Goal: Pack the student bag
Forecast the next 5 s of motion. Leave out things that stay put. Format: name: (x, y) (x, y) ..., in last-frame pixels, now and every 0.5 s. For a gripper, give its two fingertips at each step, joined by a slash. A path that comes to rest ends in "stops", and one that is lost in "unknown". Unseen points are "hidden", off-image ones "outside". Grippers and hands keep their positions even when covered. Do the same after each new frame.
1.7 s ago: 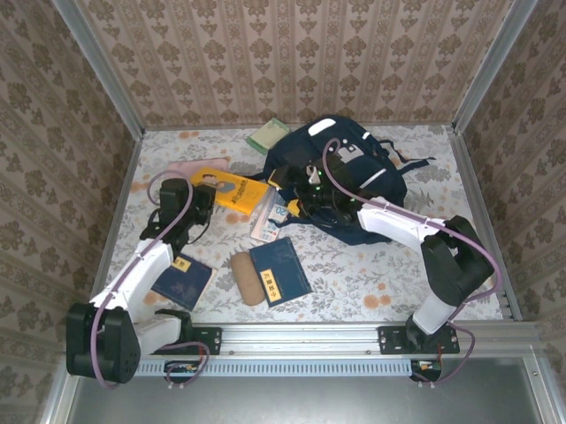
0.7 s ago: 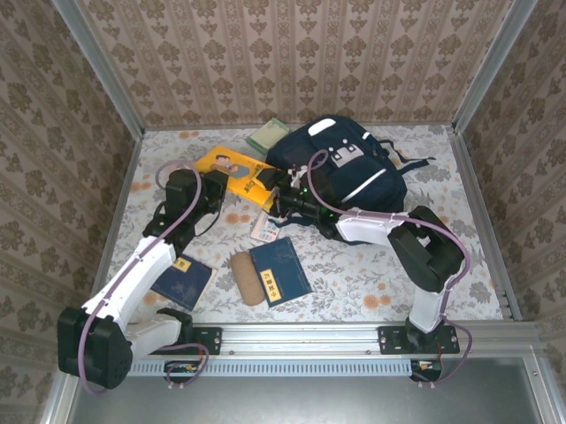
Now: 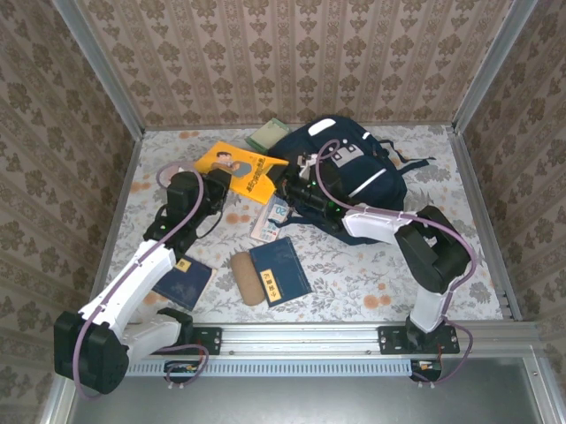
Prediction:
yellow picture book: (241, 171) (350, 165) (408, 192) (421, 201) (418, 203) (413, 204) (418, 200) (411, 203) (384, 192) hidden hidden
navy backpack: (337, 179) (337, 179) (337, 179) (337, 179) (337, 179) (337, 179) (338, 178) (331, 170) (327, 165) stops
robot's left gripper: (227, 179)/(229, 174) (277, 142)/(295, 137) (350, 172)/(363, 173) (354, 184)/(367, 184) (359, 200)/(371, 200) (360, 198)/(364, 198) (358, 178)/(358, 178) (336, 129)/(336, 129) (334, 125)/(334, 125) stops
robot's right gripper: (264, 171)/(265, 175) (365, 158)/(367, 162) (425, 198)/(428, 202) (431, 204)/(434, 208) (428, 206)/(432, 210) (423, 207)/(427, 211) (428, 207)/(432, 210) (439, 205)/(443, 208) (390, 198)/(393, 201) (358, 168)/(359, 171) (319, 163)/(321, 166)

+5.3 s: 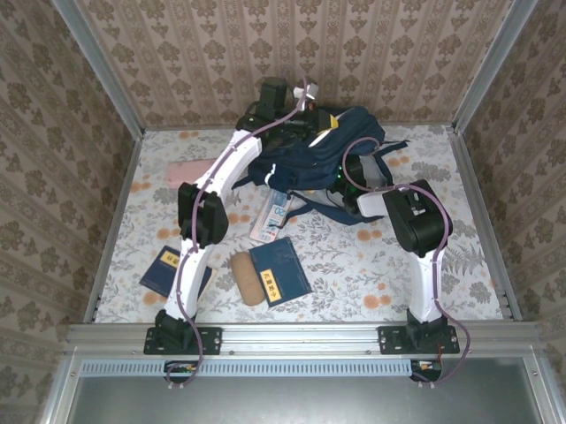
navy backpack: (322, 163) (342, 175) (357, 184) (359, 185) (359, 186) stops
navy book with yellow label: (178, 277) (178, 277) (178, 277) (178, 277) (178, 277) (178, 277) (178, 277) (178, 277) (178, 277) (178, 277) (187, 263)
robot's left gripper: (337, 125)/(337, 125) (362, 138)/(362, 138) (379, 149)/(379, 149) (368, 141)/(368, 141) (370, 146)/(370, 146) (365, 154)/(372, 152) (291, 133)/(307, 128) (186, 212)/(205, 194) (162, 297)/(175, 271) (172, 298)/(182, 272) (172, 298)/(182, 272)
robot's right gripper: (315, 159)/(320, 169) (339, 168)/(345, 180) (358, 172)/(366, 187) (371, 180)/(388, 201) (414, 209)/(431, 230) (419, 203)/(441, 220) (353, 184)/(378, 190) (254, 213)/(276, 204) (204, 256)/(221, 249) (202, 272)/(216, 265) (208, 270)/(210, 268)

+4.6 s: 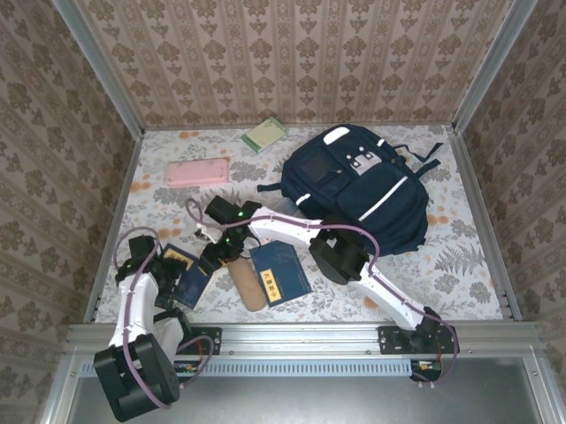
navy book with yellow label: (179, 276) (189, 260) (204, 235) (210, 221) (211, 217) (207, 208) (213, 180) (223, 179) (223, 169) (229, 170) (239, 169)
robot's left gripper: (172, 298)/(182, 272) (172, 297)/(182, 272) (170, 271)/(181, 244) (189, 248)/(197, 225) (196, 234)/(197, 226) (187, 215)/(187, 214) (198, 184)/(198, 183) (209, 181)/(209, 180) (207, 170)/(207, 169) (217, 172)/(217, 171) (226, 178)/(226, 177)
robot's right gripper: (205, 274)/(215, 268) (208, 267)/(210, 267) (224, 234)/(224, 234) (228, 219)/(228, 219) (230, 220)/(230, 220) (242, 201)/(254, 215) (238, 198)/(252, 221) (243, 168)/(247, 193) (237, 179)/(241, 203) (239, 164)/(241, 183) (247, 176)/(248, 178)

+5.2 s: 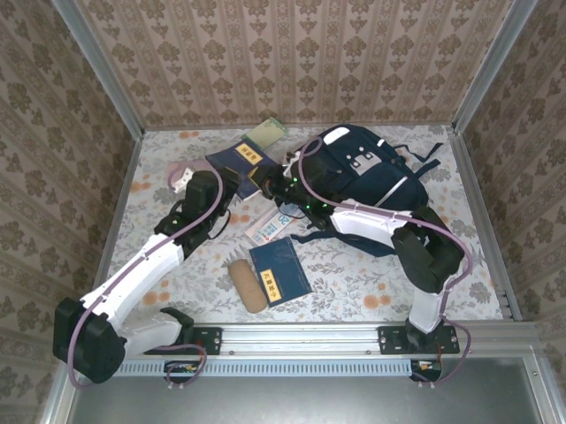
navy book with yellow label: (243, 167) (268, 177) (271, 183) (276, 181) (279, 177) (278, 173) (272, 172) (281, 172) (331, 168) (380, 165) (426, 170)
robot's left gripper: (224, 185)/(230, 174) (205, 181)/(217, 162) (240, 169)/(244, 161) (243, 168)/(247, 159) (245, 175)/(249, 165) (255, 172)/(255, 172) (248, 174)/(248, 173) (247, 173)/(247, 172) (250, 172)/(250, 171) (266, 171)/(275, 163) (346, 171)/(360, 171)
robot's right gripper: (251, 174)/(252, 176) (279, 183)/(280, 184) (282, 192)/(283, 193) (285, 189)/(285, 190) (290, 183)/(290, 185) (288, 179)/(289, 181) (290, 167)/(290, 175) (284, 175)/(284, 182) (282, 175)/(282, 179) (324, 166)/(325, 168) (428, 181)/(430, 183)

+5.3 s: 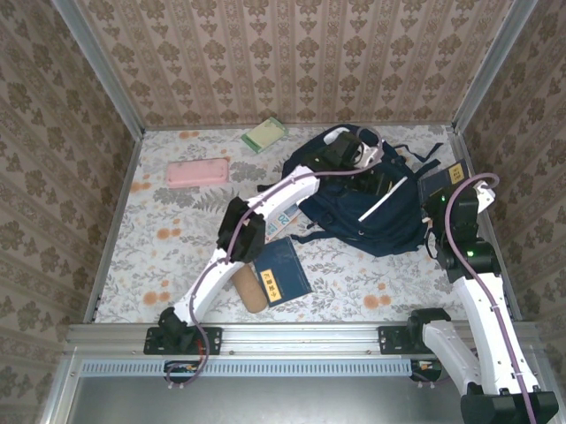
navy backpack: (356, 189) (356, 189) (356, 189) (348, 182) (339, 175) (331, 169) (330, 168) (329, 166) (328, 167) (327, 172) (326, 172)
navy book with yellow label: (447, 194) (442, 196) (436, 192) (414, 187) (392, 183) (370, 176) hidden hidden hidden hidden hidden
robot's left gripper: (377, 188)/(389, 190) (382, 201)/(390, 202) (386, 202)/(386, 202) (362, 148)/(362, 148) (346, 130)/(346, 130) (343, 128)/(343, 128) (343, 128)/(343, 128) (336, 122)/(336, 122) (335, 127)/(336, 125) (302, 148)/(314, 143) (245, 232)/(260, 223)
robot's right gripper: (441, 195)/(444, 197) (437, 196)/(440, 199) (432, 195)/(434, 198) (449, 195)/(451, 198) (408, 197)/(410, 199) (368, 183)/(369, 185) (339, 145)/(340, 149) (343, 146)/(353, 162) (380, 164)/(395, 179) (359, 176)/(380, 184) (288, 244)/(307, 240)

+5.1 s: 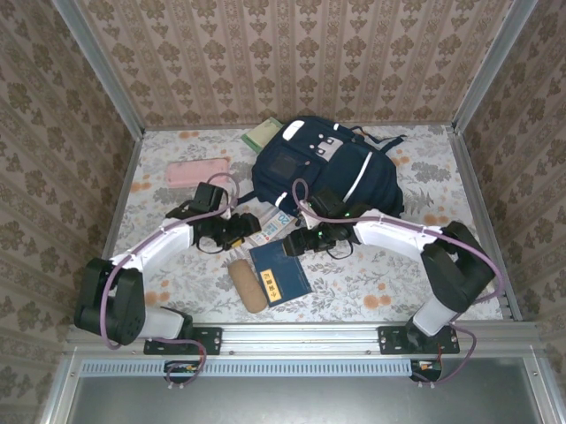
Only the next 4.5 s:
teal-blue book with yellow label: (279, 272) (279, 272) (279, 272) (281, 272) (283, 271) (285, 269) (285, 265) (288, 258) (295, 246) (295, 240)
robot's left gripper: (244, 239)/(259, 230) (249, 242)/(263, 232) (248, 250)/(264, 241) (249, 255)/(266, 247) (257, 251)/(271, 243) (270, 242)/(279, 235) (277, 245)/(281, 242) (286, 234)/(286, 234) (290, 221)/(290, 221) (292, 215)/(292, 215)
robot's right gripper: (287, 250)/(306, 246) (285, 258)/(303, 256) (287, 264)/(305, 262) (287, 264)/(305, 263) (287, 263)/(305, 263) (287, 263)/(305, 262) (289, 261)/(306, 262) (308, 245)/(327, 249) (309, 233)/(321, 242) (297, 233)/(301, 236)

